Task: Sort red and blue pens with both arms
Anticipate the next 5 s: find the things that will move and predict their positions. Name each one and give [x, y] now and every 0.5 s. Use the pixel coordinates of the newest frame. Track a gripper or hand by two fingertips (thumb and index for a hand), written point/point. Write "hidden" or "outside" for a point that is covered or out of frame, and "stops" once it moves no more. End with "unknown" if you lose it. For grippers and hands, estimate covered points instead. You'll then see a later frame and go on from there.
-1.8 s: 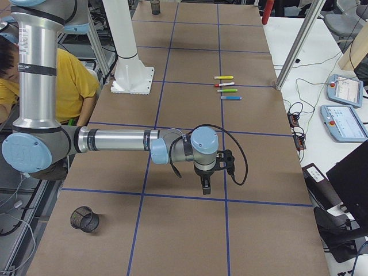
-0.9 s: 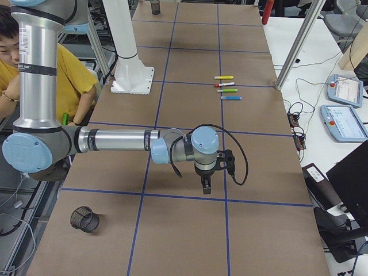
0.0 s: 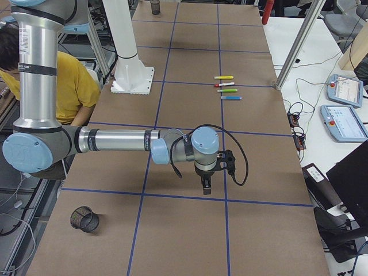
metal rod with green handle: [63, 158] [65, 156] [67, 154] [66, 151] [65, 150] [65, 150] [64, 152] hidden hidden hidden [51, 167]
hand on the left: [28, 86]/[31, 83] [20, 85]/[25, 84] [13, 84]/[19, 84] [11, 80]/[19, 79] outside outside outside outside [51, 137]/[50, 142] [50, 141]/[48, 148] [50, 142]/[47, 150]
robot's left gripper: outside outside outside outside outside outside/[207, 0] outside outside [221, 2]/[220, 5] [222, 15]/[223, 19] [216, 33]/[219, 38]
robot's right gripper: [204, 170]/[206, 190] [204, 170]/[206, 190] [204, 170]/[207, 190] [205, 169]/[207, 189] [205, 169]/[207, 189] [204, 170]/[207, 190] [206, 168]/[208, 188] [219, 157]/[221, 176] [227, 141]/[229, 159] [230, 134]/[232, 151] [231, 127]/[233, 143]

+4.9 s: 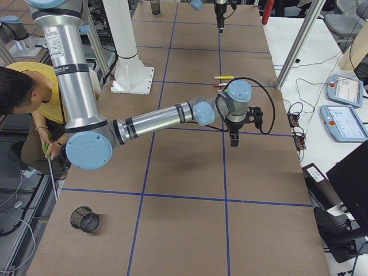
metal rod with green handle: [51, 168] [52, 166] [54, 163] [57, 159] [59, 154] [60, 150] [60, 151] [57, 158] [51, 163] [45, 168] [39, 170]
hand on the left: [49, 144]/[46, 152] [53, 136]/[50, 143] [57, 128]/[54, 135] [59, 124]/[56, 131] stops
hand on the right: [50, 146]/[47, 156] [54, 138]/[51, 147] [58, 130]/[56, 139] [60, 126]/[58, 135] [61, 126]/[59, 135] [61, 126]/[59, 135] [60, 126]/[59, 135] stops
robot's left gripper: [218, 29]/[220, 34] [212, 44]/[214, 50] [213, 58]/[215, 66] [213, 71]/[215, 78] [214, 75]/[215, 80] [216, 78]/[218, 83] [218, 82]/[220, 85] [217, 83]/[219, 86] [216, 84]/[217, 87] stops

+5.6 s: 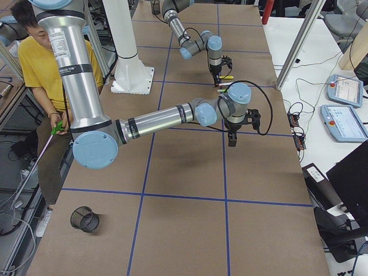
white pen with red cap: [224, 85] [225, 77] [224, 67] [221, 47] [218, 27] hidden hidden hidden hidden hidden hidden
metal rod with green handle: [36, 163] [38, 158] [40, 153] [40, 153] [40, 153] [40, 153] [40, 153] [40, 153] [40, 153] [40, 153] [47, 152]
hand on the left: [60, 121]/[56, 129] [63, 120]/[60, 127] [65, 118]/[63, 125] [65, 118]/[63, 125] [65, 118]/[63, 125] [65, 118]/[63, 125] [65, 118]/[63, 125] [65, 118]/[63, 125] [65, 118]/[63, 125] [65, 118]/[63, 125] [66, 115]/[65, 122]
robot's left gripper: [216, 85]/[216, 87] [217, 82]/[217, 83] [216, 68]/[216, 69] [212, 46]/[212, 47] [209, 26]/[209, 27] [207, 15]/[208, 16] [203, 5]/[203, 6] outside outside outside outside

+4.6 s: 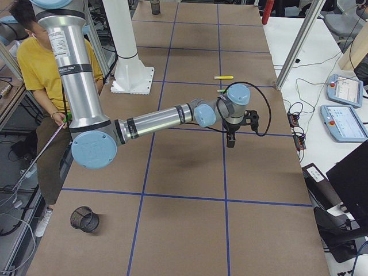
metal rod with green handle: [40, 154] [49, 151] [59, 149] [68, 147] [70, 142] [70, 140] [71, 137] [72, 135] [72, 134] stops
hand on the left: [65, 118]/[63, 125] [66, 115]/[65, 121] [68, 111]/[68, 117] [69, 108]/[70, 113] [71, 107]/[72, 112] [68, 107]/[70, 113] [63, 107]/[65, 114] stops

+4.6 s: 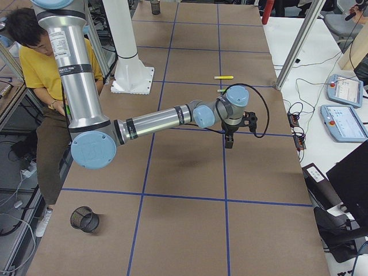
metal rod with green handle: [74, 132] [74, 131] [74, 130] [74, 129] [75, 128] [75, 128] [75, 128] [75, 126] [75, 125] stops
hand on the left: [66, 106]/[66, 114] [64, 106]/[65, 114] [63, 106]/[63, 115] [59, 94]/[60, 102] [45, 57]/[51, 54] [42, 55]/[48, 51] [40, 55]/[45, 51] [39, 56]/[45, 51] [39, 56]/[45, 53] [39, 56]/[45, 54] [42, 61]/[48, 61]
robot's right gripper: [226, 131]/[227, 147] [226, 131]/[227, 147] [225, 132]/[226, 148] [225, 132]/[226, 148] [225, 132]/[226, 148] [225, 132]/[226, 148] [226, 132]/[226, 148] [226, 131]/[227, 147] [227, 130]/[228, 146] [229, 126]/[230, 142] [232, 108]/[232, 123]

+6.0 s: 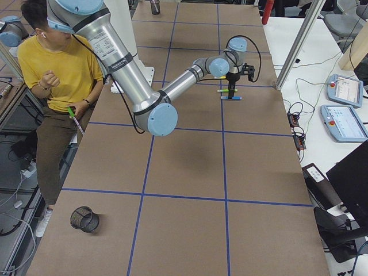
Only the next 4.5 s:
metal rod with green handle: [76, 122] [68, 133] [60, 145] [54, 153] [50, 158] [46, 163] [47, 162] [52, 157] [57, 151] [63, 142]
hand on the left: [51, 71]/[55, 76] [50, 90]/[52, 97] [50, 109]/[49, 117] [48, 118]/[45, 127] [45, 120]/[41, 129] [42, 123]/[37, 131] [43, 122]/[39, 131] [49, 120]/[44, 129] [54, 117]/[50, 128] [61, 108]/[58, 118]
hand on the right: [70, 107]/[71, 117] [62, 111]/[63, 120] [55, 114]/[54, 124] [50, 117]/[48, 127] [47, 120]/[45, 130] [43, 122]/[41, 133] [45, 122]/[43, 133] [50, 119]/[49, 130] [55, 116]/[54, 128] [63, 108]/[61, 119]
robot's right gripper: [230, 87]/[230, 98] [232, 86]/[231, 96] [226, 87]/[226, 96] [222, 89]/[222, 97] [224, 92]/[224, 99] [221, 94]/[221, 99] [221, 96]/[221, 99] stops

